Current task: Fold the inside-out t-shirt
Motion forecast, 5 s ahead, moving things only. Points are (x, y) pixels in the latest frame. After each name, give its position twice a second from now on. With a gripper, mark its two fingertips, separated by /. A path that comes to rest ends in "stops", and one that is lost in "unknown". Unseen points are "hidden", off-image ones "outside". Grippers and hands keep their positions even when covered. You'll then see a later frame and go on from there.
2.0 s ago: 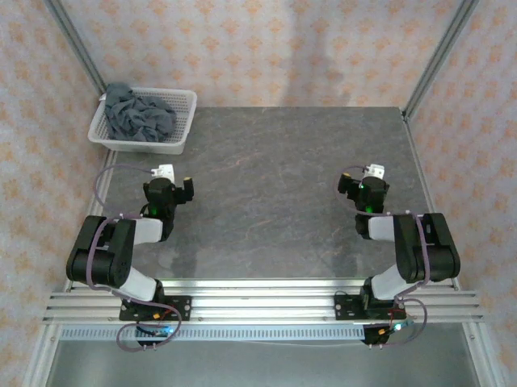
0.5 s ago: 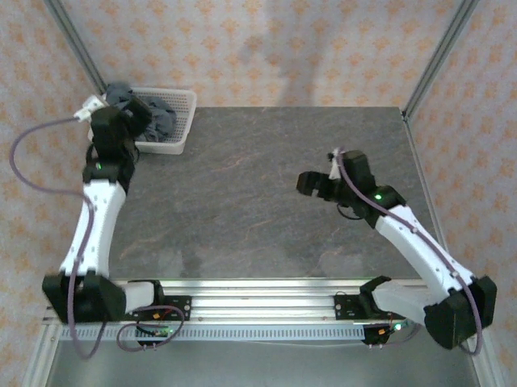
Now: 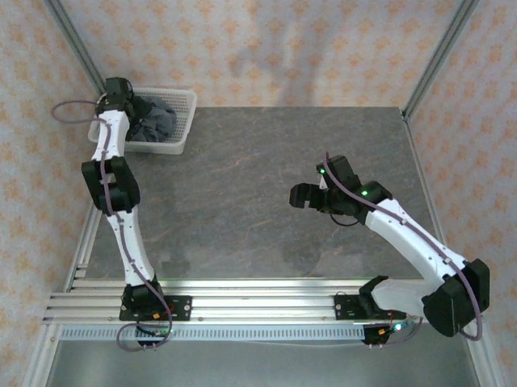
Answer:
gray t-shirt: (141, 118) (144, 115) (179, 109) (204, 158) (229, 206) (240, 227) (240, 225) (239, 225) (240, 226) (240, 225) (229, 216)
robot's left gripper: (129, 131)/(143, 110) (138, 93)/(138, 93) (132, 27)/(132, 27) (193, 168)/(197, 166) (171, 195)/(180, 190) (202, 210)/(215, 205) (215, 203)/(215, 203) (205, 191)/(210, 189) (211, 214)/(222, 212) (211, 198)/(211, 198) (180, 150)/(180, 150)
robot's right gripper: (295, 198)/(321, 202) (294, 199)/(321, 203) (303, 192)/(330, 200) (305, 194)/(332, 203) (272, 201)/(296, 203) (262, 208)/(284, 209) (269, 199)/(294, 201) (269, 198)/(294, 200) (269, 200)/(294, 202) (262, 205)/(288, 203) (240, 232)/(244, 230)

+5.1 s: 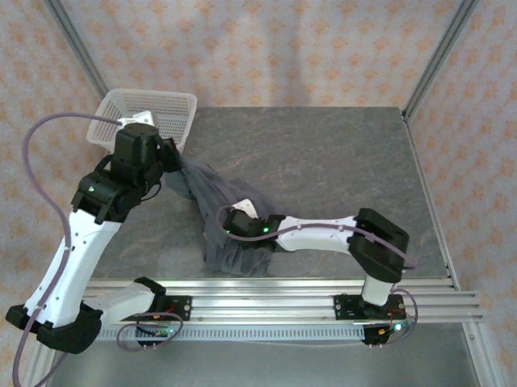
gray t-shirt: (226, 214) (230, 222) (231, 224) (231, 223) (231, 223) (231, 223) (231, 223) (229, 223) (236, 156) (260, 180) (265, 202)
robot's left gripper: (168, 145)/(168, 145) (164, 175)/(164, 175) (166, 178)/(166, 178) (158, 168)/(158, 168) (160, 165)/(160, 165) (162, 172)/(162, 172) (162, 174)/(162, 174) (161, 173)/(161, 173) (62, 141)/(62, 141) (59, 126)/(59, 126) (74, 100)/(74, 100)
robot's right gripper: (244, 232)/(253, 227) (288, 195)/(309, 199) (291, 213)/(307, 219) (304, 191)/(304, 191) (291, 196)/(303, 201) (281, 212)/(297, 220) (285, 213)/(297, 221) (291, 210)/(291, 210) (406, 118)/(406, 118) (447, 110)/(447, 110) (448, 80)/(448, 80)

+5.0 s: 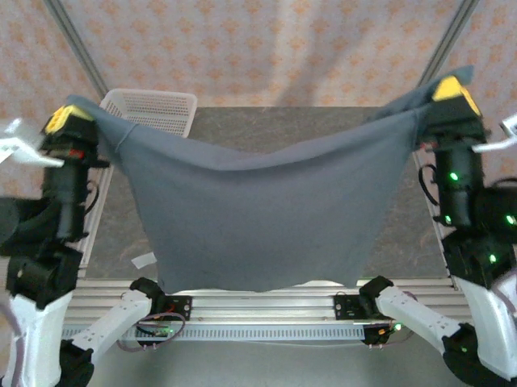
gray t-shirt: (265, 202) (271, 160) (281, 165) (283, 164) (283, 165) (283, 168) (283, 171) (283, 171) (285, 171) (283, 174) (286, 177)
robot's left gripper: (76, 99)/(76, 99) (147, 79)/(147, 79) (172, 122)/(201, 113) (210, 182)/(238, 186) (198, 188)/(226, 193) (219, 196)/(245, 208) (264, 219)/(280, 245) (257, 191)/(276, 203) (254, 202)/(254, 202) (258, 209)/(258, 209) (260, 195)/(260, 195)
robot's right gripper: (446, 78)/(446, 78) (385, 47)/(385, 47) (336, 108)/(355, 120) (294, 193)/(315, 199) (301, 211)/(301, 211) (310, 232)/(310, 232) (312, 218)/(312, 218) (312, 214)/(312, 214) (318, 217)/(318, 217) (275, 234)/(280, 233) (275, 205)/(275, 205)

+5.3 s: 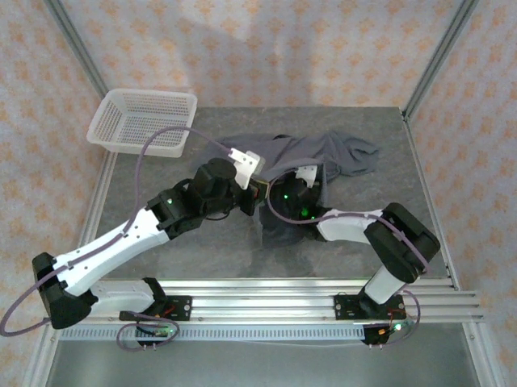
gray t-shirt: (288, 179) (292, 182) (291, 183) (285, 188) (277, 194) (268, 199) (257, 202) (263, 205) (268, 208) (275, 208) (273, 205)
robot's left gripper: (267, 185)/(267, 185) (281, 175)/(281, 175) (266, 171)/(266, 171) (277, 184)/(277, 184) (256, 182)/(256, 182) (250, 188)/(250, 188) (236, 175)/(236, 175) (210, 146)/(210, 146) (197, 190)/(205, 189) (234, 162)/(254, 164) (259, 170)/(272, 174)
robot's right gripper: (303, 170)/(303, 170) (266, 188)/(266, 188) (282, 159)/(282, 159) (278, 174)/(278, 174) (272, 176)/(283, 178) (264, 184)/(286, 184) (277, 184)/(278, 184) (275, 199)/(275, 199) (289, 173)/(289, 173) (285, 160)/(285, 160) (280, 153)/(280, 153)

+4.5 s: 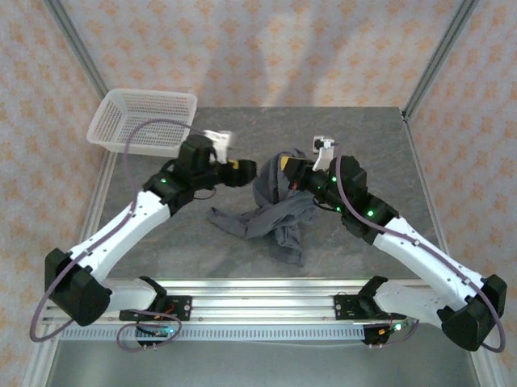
gray t-shirt: (275, 208) (273, 205) (271, 202) (246, 203) (246, 202) (246, 188) (254, 193) (265, 203) (275, 212) (278, 216) (281, 219)
robot's left gripper: (236, 163)/(255, 165) (259, 170)/(272, 174) (260, 157)/(260, 157) (259, 144)/(259, 144) (256, 132)/(256, 132) (230, 126)/(230, 126) (209, 89)/(209, 89) (234, 141)/(234, 141) (244, 145)/(244, 145) (239, 144)/(239, 144) (224, 148)/(238, 145)
robot's right gripper: (285, 159)/(285, 159) (280, 153)/(280, 153) (300, 166)/(300, 166) (289, 211)/(304, 210) (267, 168)/(286, 164) (282, 161)/(282, 161) (334, 104)/(334, 104) (313, 133)/(315, 133) (269, 178)/(289, 170) (258, 181)/(260, 179) (272, 179)/(272, 179)

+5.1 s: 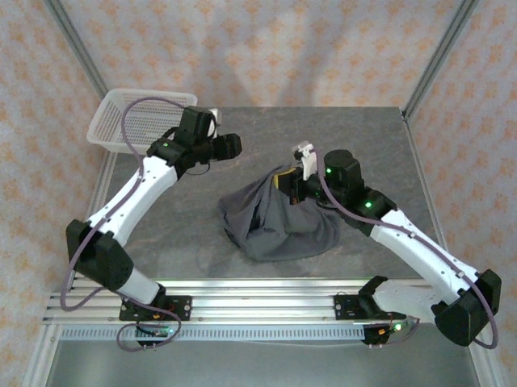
robot's left gripper: (220, 147)/(237, 144) (260, 185)/(266, 188) (273, 191)/(273, 191) (275, 184)/(275, 184) (275, 169)/(275, 169) (267, 163)/(267, 163) (242, 160)/(249, 160) (253, 186)/(259, 186) (262, 188)/(265, 187) (260, 188)/(268, 187) (265, 188)/(265, 188)
robot's right gripper: (275, 176)/(275, 176) (280, 172)/(280, 172) (280, 174)/(280, 174) (292, 171)/(295, 171) (292, 196)/(303, 194) (274, 204)/(274, 204) (270, 200)/(270, 200) (271, 198)/(271, 198) stops

